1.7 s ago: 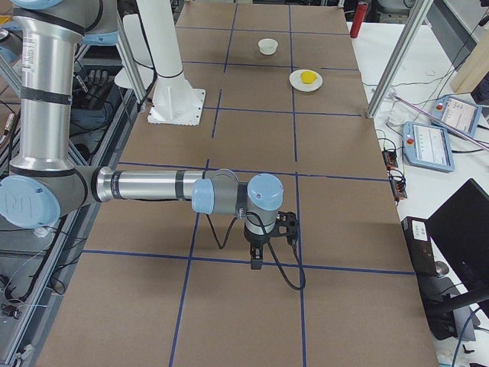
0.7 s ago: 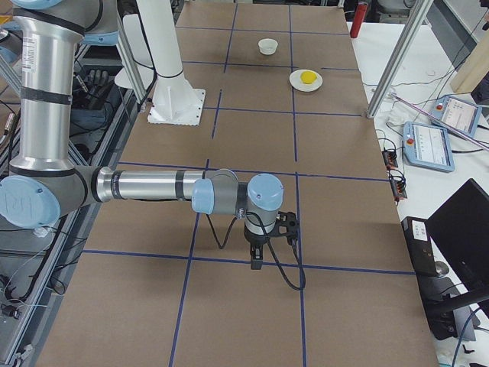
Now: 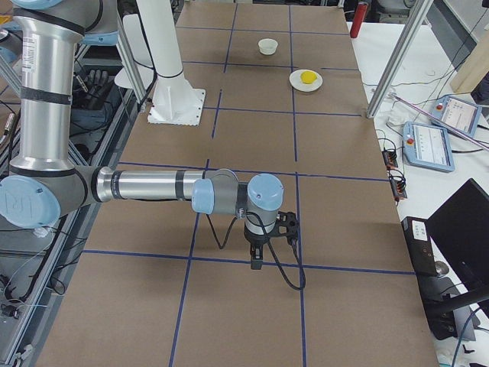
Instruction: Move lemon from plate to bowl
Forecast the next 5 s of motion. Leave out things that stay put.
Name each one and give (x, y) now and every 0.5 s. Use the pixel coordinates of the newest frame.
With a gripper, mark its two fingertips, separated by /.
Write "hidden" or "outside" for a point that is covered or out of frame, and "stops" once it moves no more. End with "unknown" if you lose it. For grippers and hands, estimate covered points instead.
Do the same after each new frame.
yellow lemon: (308, 77) (308, 77) (308, 77) (308, 77) (308, 77) (308, 77) (302, 68) (293, 55) (284, 41) (276, 40) (268, 39)
robot's left gripper: outside (288, 13)/(283, 18) (301, 40)/(301, 46) (308, 64)/(311, 71) (306, 73)/(309, 81) (307, 74)/(310, 83) (307, 75)/(308, 83) (307, 67)/(309, 73) (284, 42)/(284, 48) (268, 36)/(269, 42) (268, 39)/(268, 45)

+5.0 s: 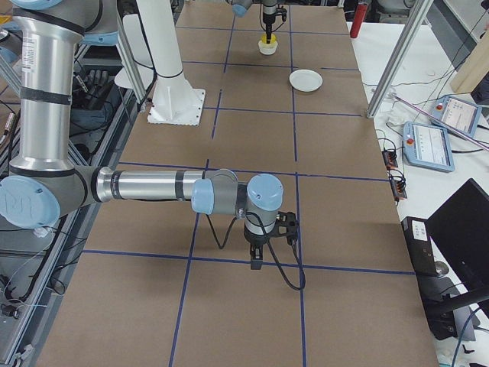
robot's left gripper: (268, 39)/(268, 45) (268, 38)/(268, 46) (264, 35)/(263, 42) (266, 15)/(262, 21) outside/(264, 3) outside stops

